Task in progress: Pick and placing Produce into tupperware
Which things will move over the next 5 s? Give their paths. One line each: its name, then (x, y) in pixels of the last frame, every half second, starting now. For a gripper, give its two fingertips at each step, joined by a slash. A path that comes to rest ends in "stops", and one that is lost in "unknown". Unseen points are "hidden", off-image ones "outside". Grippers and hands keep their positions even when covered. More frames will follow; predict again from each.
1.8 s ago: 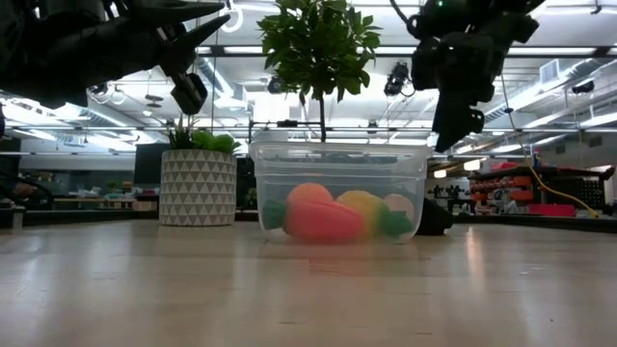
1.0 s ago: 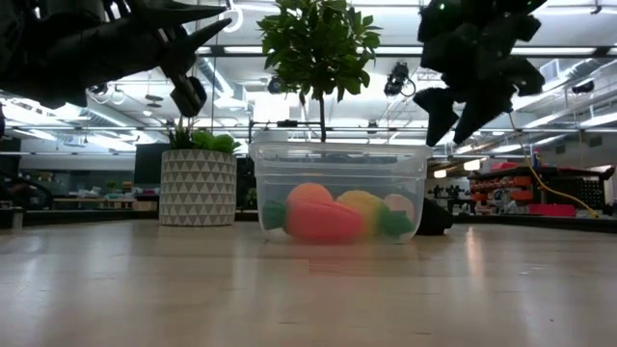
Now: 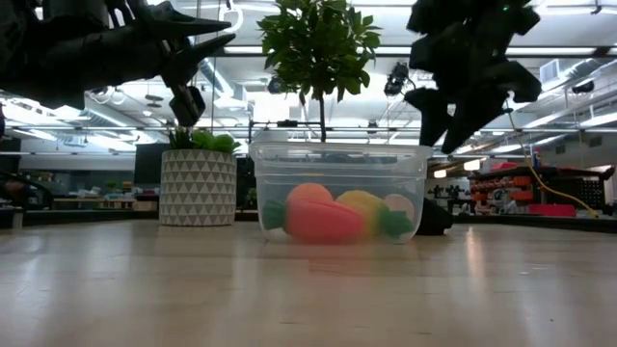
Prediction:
toy peach: (397, 211) (397, 211) (397, 211) (397, 211) (397, 211) (400, 212) (411, 212) (425, 199) (441, 175) (457, 148) (468, 135)
black cloth: (412, 216) (412, 216) (412, 216) (412, 216) (412, 216) (412, 216) (414, 215) (421, 212) (435, 203) (451, 193) (460, 188)
robot's left gripper: (234, 36)/(231, 26) (234, 40)/(231, 30) (234, 43)/(231, 33) (235, 48)/(232, 38) stops
robot's right gripper: (442, 152)/(421, 152) (427, 146)/(409, 152) (428, 161)/(403, 164) (420, 168)/(385, 161) (421, 192)/(381, 182) (418, 209)/(377, 196) (420, 225)/(384, 212) (420, 202)/(395, 194) (460, 169)/(431, 170) (463, 131)/(437, 143) (474, 117)/(446, 137)

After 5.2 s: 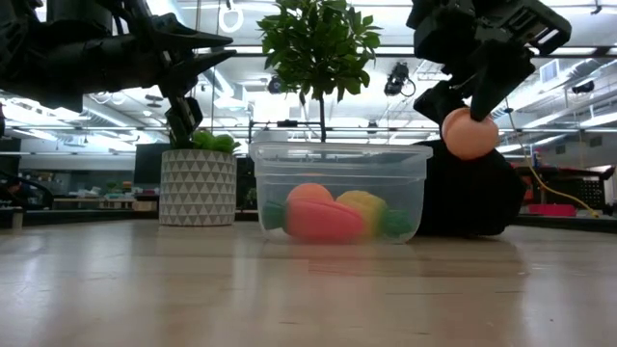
toy peach: (470, 133) (465, 140) (452, 189) (443, 227) (451, 227) (462, 229) (465, 229) (465, 229) (465, 229) (465, 229) (458, 195)
black cloth: (463, 188) (462, 191) (466, 203) (469, 212) stops
robot's left gripper: (235, 52)/(232, 42) (235, 52)/(232, 42) (235, 52)/(232, 42) (235, 52)/(232, 42) (219, 37)/(215, 26) (208, 28)/(202, 17) stops
robot's right gripper: (471, 121)/(443, 139) (463, 129)/(440, 143) (465, 127)/(437, 145) outside/(538, 136) outside/(592, 117) (521, 152)/(481, 176) (489, 148)/(441, 172) (482, 159)/(436, 185) (510, 214)/(441, 221) (513, 279)/(439, 260) (495, 267)/(443, 256)

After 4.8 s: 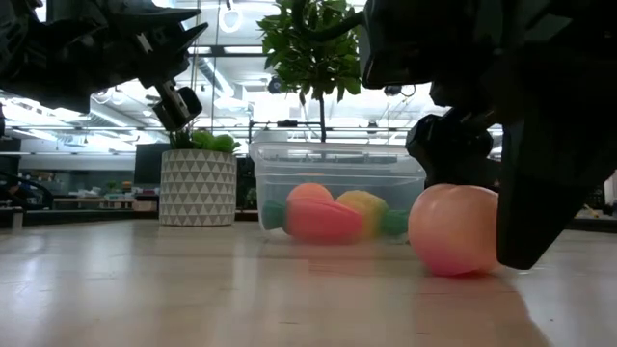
toy peach: (466, 229) (446, 144) (426, 59) (368, 98) (324, 165) (323, 176) stops
robot's left gripper: (205, 26)/(199, 15) (205, 26)/(199, 15) (205, 27)/(199, 15) (205, 27)/(199, 15) (204, 27)/(198, 15) (204, 27)/(198, 15) (204, 26)/(198, 15) outside outside outside outside
robot's right gripper: (502, 268)/(439, 255) (489, 265)/(447, 257) (454, 101)/(423, 137) (312, 102)/(327, 118) (310, 158)/(329, 171) (309, 130)/(329, 145) (389, 56)/(403, 80) (441, 90)/(442, 92) (443, 115)/(443, 116) (439, 120)/(439, 120) (442, 114)/(442, 115)

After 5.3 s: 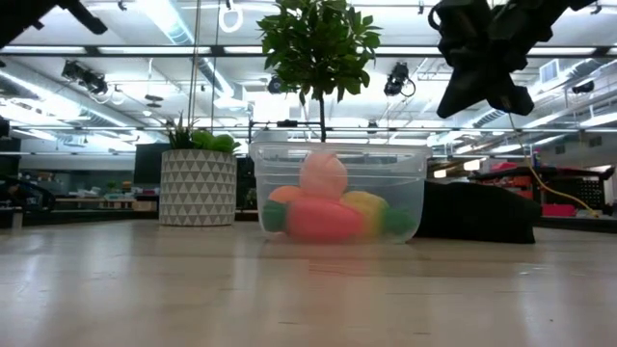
robot's left gripper: outside (142, 36)/(142, 35) (151, 31)/(151, 31) (153, 80)/(153, 80) (153, 83)/(152, 81) (155, 73)/(153, 70) stops
robot's right gripper: (439, 116)/(439, 116) (435, 117)/(435, 117) (435, 117)/(435, 117) (435, 117)/(435, 117) (435, 117)/(435, 117) (444, 49)/(445, 49) (474, 26)/(474, 26) (494, 26)/(494, 26) (497, 2)/(497, 2) (483, 27)/(483, 27) (487, 23)/(487, 23)

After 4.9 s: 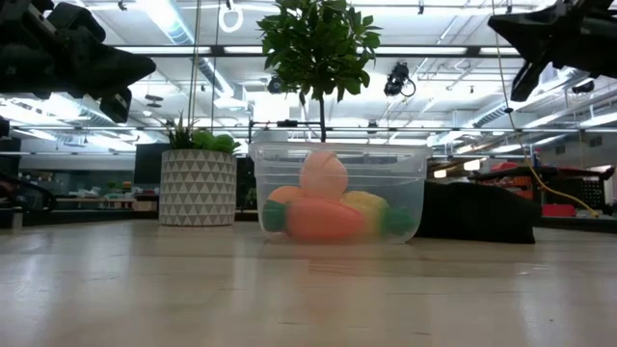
robot's right gripper: (486, 23)/(486, 23) (487, 77)/(487, 77) (502, 65)/(501, 66) (484, 86)/(484, 86) (483, 90)/(483, 90) (478, 93)/(478, 93) (480, 46)/(479, 46) (485, 53)/(485, 53) (481, 60)/(481, 60) stops

